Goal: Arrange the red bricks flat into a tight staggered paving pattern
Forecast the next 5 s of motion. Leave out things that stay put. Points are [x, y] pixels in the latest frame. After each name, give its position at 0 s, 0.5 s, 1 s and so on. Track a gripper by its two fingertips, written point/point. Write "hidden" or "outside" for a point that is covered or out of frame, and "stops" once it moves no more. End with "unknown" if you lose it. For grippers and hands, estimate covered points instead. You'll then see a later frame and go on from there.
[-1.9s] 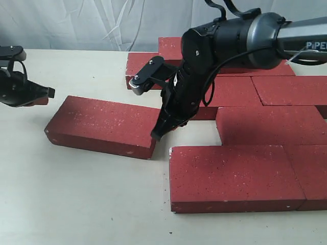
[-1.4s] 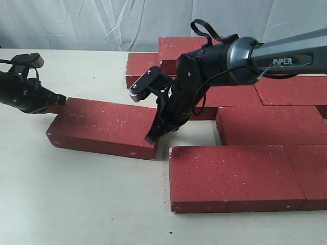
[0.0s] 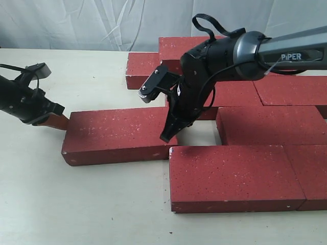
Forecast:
red brick: [120, 135] [126, 132] [129, 133] [130, 134] [132, 135] [140, 134] [150, 133] [160, 132] [168, 132] stops
robot's left gripper: [72, 127]/[72, 127] [77, 124]/[77, 124] [76, 123]/[76, 123] [75, 120]/[75, 120] [70, 131]/[70, 131] [88, 135]/[88, 135] [102, 131]/[103, 132] [111, 131]/[111, 131] [121, 132]/[121, 132] [120, 131]/[120, 131] [101, 117]/[101, 118]
robot's right gripper: [176, 127]/[176, 127] [188, 127]/[188, 127] [199, 115]/[199, 115] [221, 92]/[221, 92] [232, 100]/[232, 100] [229, 99]/[229, 99] [229, 98]/[229, 98] stops

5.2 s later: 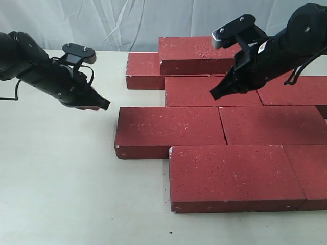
red brick: [202, 54] [202, 54] [202, 54] [200, 54] [196, 53] [184, 51] [166, 49] [119, 62] [79, 80] [69, 95] [70, 103]
robot's left gripper: [100, 106]/[100, 106] [125, 65]/[125, 65] [150, 42]/[150, 42] [152, 59]/[152, 59] [155, 61]/[155, 61] [151, 36]/[151, 37] [115, 58]/[115, 58] [68, 46]/[68, 46] [17, 78]/[17, 78] [8, 102]/[8, 102] [5, 102]/[5, 102]
robot's right gripper: [226, 86]/[226, 86] [244, 41]/[244, 41] [267, 46]/[267, 46] [259, 59]/[259, 59] [243, 61]/[243, 61] [247, 47]/[247, 47] [216, 51]/[216, 51] [171, 74]/[171, 74] [117, 96]/[117, 96] [116, 100]/[116, 100] [127, 98]/[127, 98]

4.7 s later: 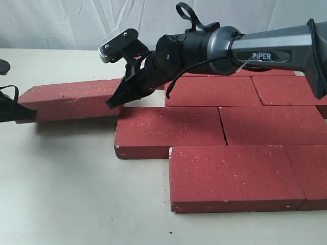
robot's left gripper: [11, 105]/[11, 105] [1, 98]/[1, 98] [5, 85]/[6, 85] [7, 86]/[7, 86] [6, 85]/[7, 85] outside outside [20, 111]/[20, 111] [20, 110]/[20, 110] [22, 108]/[22, 108] [26, 105]/[27, 105]
robot's right gripper: [124, 93]/[124, 93] [126, 92]/[126, 92] [96, 127]/[96, 127] [78, 120]/[78, 120] [76, 113]/[76, 113] [140, 128]/[140, 128] [135, 117]/[135, 117] [125, 114]/[125, 114] [93, 112]/[93, 112] [97, 119]/[97, 119] [98, 114]/[98, 114]

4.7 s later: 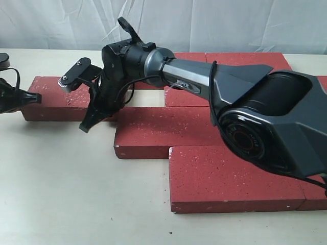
red brick: [76, 98] [76, 97] [77, 96] [78, 96] [78, 96] [79, 96] [91, 96] [100, 97] [108, 97] [116, 97] [117, 97]
robot's left gripper: [26, 107]/[27, 107] [27, 105]/[27, 105] [28, 106]/[28, 106] [18, 97]/[18, 97] [20, 86]/[20, 86] [32, 97]/[32, 97] [49, 97]/[49, 97] [56, 98]/[56, 98] [60, 99]/[60, 99] [74, 99]/[75, 99] [75, 97]/[75, 97]
robot's right gripper: [99, 117]/[99, 117] [98, 112]/[98, 112] [99, 112]/[99, 112] [130, 93]/[130, 93] [178, 105]/[178, 105] [179, 93]/[179, 93] stops

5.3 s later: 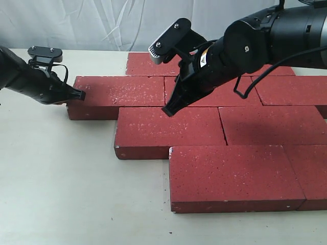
robot's left gripper: [72, 99]/[72, 99] [64, 99]/[64, 99] [67, 83]/[67, 83] [68, 84]/[68, 84] [74, 76]/[75, 76] [62, 81]/[62, 81] [56, 78]/[56, 78] [32, 55]/[32, 55] outside outside outside
robot's right gripper: [177, 92]/[177, 92] [177, 92]/[177, 92] [180, 70]/[180, 70] [274, 67]/[274, 67] outside outside outside stops

